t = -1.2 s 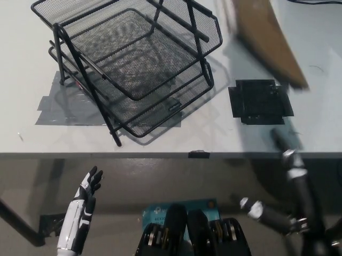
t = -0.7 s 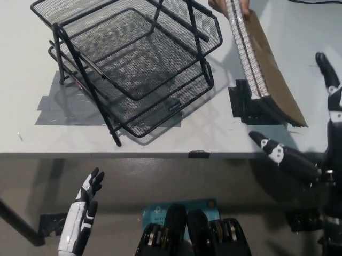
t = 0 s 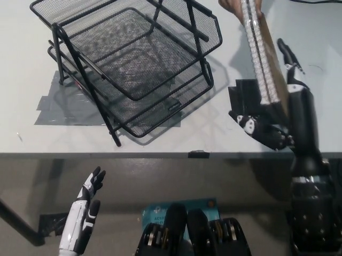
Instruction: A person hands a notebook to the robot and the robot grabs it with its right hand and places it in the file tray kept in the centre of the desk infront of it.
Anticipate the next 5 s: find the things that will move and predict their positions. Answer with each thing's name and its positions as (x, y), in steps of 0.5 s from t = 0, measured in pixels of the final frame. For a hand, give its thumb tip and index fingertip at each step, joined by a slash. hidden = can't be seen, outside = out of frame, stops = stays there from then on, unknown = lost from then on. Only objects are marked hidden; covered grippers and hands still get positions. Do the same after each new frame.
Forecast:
brown spiral notebook: (263, 58) (246, 51) (267, 43) (309, 16) (303, 11) (229, 20) (188, 33) (179, 33) (162, 23) (150, 15) (155, 28)
left robot hand: (97, 200)/(104, 171) (100, 199)/(106, 169) (100, 199)/(106, 169) (100, 196)/(106, 167) (102, 197)/(108, 167) (103, 198)/(110, 168) (103, 198)/(111, 169) (105, 197)/(113, 168) (106, 196)/(115, 168) (108, 195)/(120, 170) (111, 195)/(124, 173)
right robot hand: (230, 112)/(279, 39) (225, 91)/(260, 35) (255, 65)/(279, 44) outside (297, 37)/(310, 26) (250, 42)/(257, 28) (211, 50)/(211, 41) (197, 47)/(193, 42) (184, 36)/(178, 28) (181, 25)/(176, 15) (179, 47)/(180, 37)
human hand: (260, 15)/(244, 22) (237, 11)/(220, 15) (244, 8)/(228, 11) outside outside outside outside outside outside outside outside

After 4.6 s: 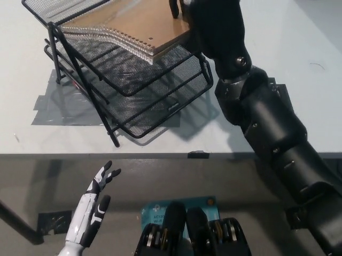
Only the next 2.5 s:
brown spiral notebook: (150, 16) (156, 31) (152, 33) (143, 21) (142, 17) (134, 36)
left robot hand: (108, 195)/(121, 170) (111, 195)/(125, 173) (112, 195)/(126, 175) (113, 195)/(127, 175) (114, 191)/(129, 172) (118, 189)/(134, 171)
right robot hand: (181, 27)/(175, 18) (179, 52)/(181, 42) (175, 56)/(174, 36) (166, 44)/(167, 32) (160, 42)/(159, 16) (151, 60)/(150, 50)

